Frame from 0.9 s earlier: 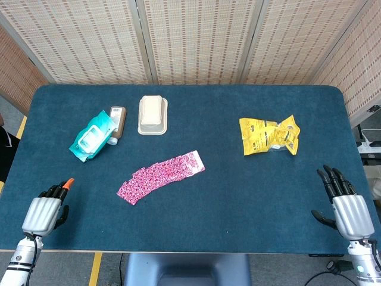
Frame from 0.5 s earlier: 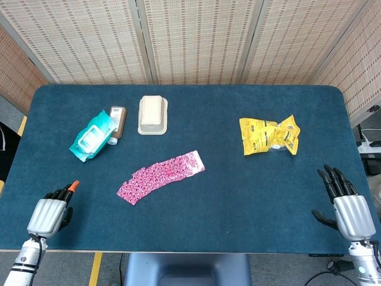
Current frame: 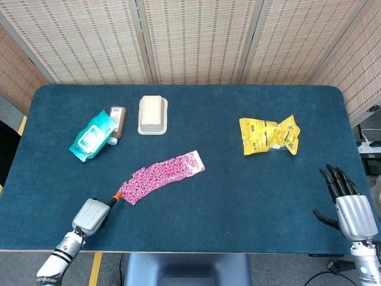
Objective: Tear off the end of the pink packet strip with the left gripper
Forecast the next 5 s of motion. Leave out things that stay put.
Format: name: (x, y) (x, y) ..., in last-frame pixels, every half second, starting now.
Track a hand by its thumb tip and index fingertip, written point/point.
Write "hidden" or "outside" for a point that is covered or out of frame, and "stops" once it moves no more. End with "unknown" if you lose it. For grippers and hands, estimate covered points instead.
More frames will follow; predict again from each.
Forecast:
pink patterned card-like packet: (129, 193) (129, 193) (124, 191) (104, 194) (94, 193) stops
pink patterned card-like packet: (139, 187) (139, 187) (139, 187) (139, 187) (139, 187) (139, 187) (139, 187) (139, 187) (133, 187) (117, 194) (109, 199)
left robot hand: (109, 212)/(121, 192) (118, 213)/(132, 193) (113, 212)/(126, 192) (95, 214)/(106, 195) (90, 212)/(100, 191) (117, 210)/(129, 191) (121, 206)/(132, 187) (127, 206)/(139, 189) (121, 209)/(133, 190) (109, 216)/(120, 196) (102, 221)/(113, 201)

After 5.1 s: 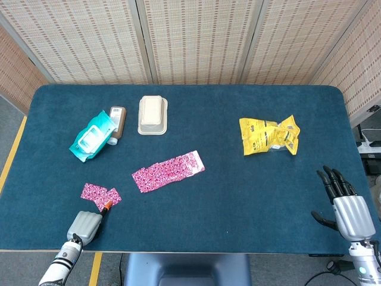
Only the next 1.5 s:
pink patterned card-like packet: (108, 200) (97, 208) stops
left robot hand: (101, 222)/(111, 201) (90, 230)/(100, 210) (83, 226)/(93, 205) (83, 219)/(92, 196)

